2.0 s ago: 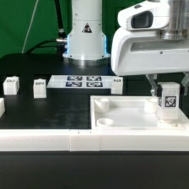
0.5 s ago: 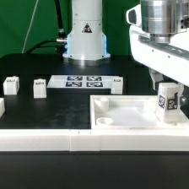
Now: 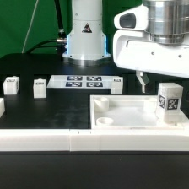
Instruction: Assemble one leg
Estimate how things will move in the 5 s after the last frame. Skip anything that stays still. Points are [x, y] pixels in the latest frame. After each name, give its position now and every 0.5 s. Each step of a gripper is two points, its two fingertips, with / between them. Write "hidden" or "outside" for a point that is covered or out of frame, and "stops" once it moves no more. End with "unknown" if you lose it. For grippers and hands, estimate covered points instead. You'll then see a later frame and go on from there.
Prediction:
white tagged table leg: [170, 103] [170, 103] [168, 103] [165, 103] [166, 104] [168, 104] stops
robot gripper: [146, 93]/[187, 102] [150, 98]/[187, 99] [153, 101]/[185, 99] [155, 100]/[177, 100] [154, 98]/[178, 104] [155, 96]/[182, 107] [154, 96]/[186, 108] [151, 100]/[187, 105] [152, 103]/[187, 102] [157, 102]/[181, 104] [155, 101]/[178, 106]

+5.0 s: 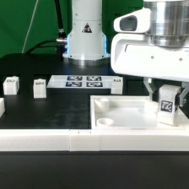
robot gripper: [155, 101]/[178, 106] [155, 100]/[173, 108] [156, 99]/[172, 110] [150, 99]/[187, 112] [149, 103]/[187, 107] [155, 103]/[185, 104] [155, 104]/[178, 106] [152, 103]/[173, 109] [152, 101]/[174, 112] [151, 100]/[178, 113] [155, 102]/[181, 110]

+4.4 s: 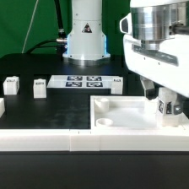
robot gripper: [151, 99]/[178, 114] [154, 101]/[180, 111] [158, 103]/[182, 108] [159, 105]/[183, 106] [154, 104]/[178, 108] [155, 102]/[174, 109] [158, 100]/[171, 110] [155, 101]/[179, 111] [150, 103]/[187, 111] [149, 102]/[187, 103] [159, 102]/[183, 103]

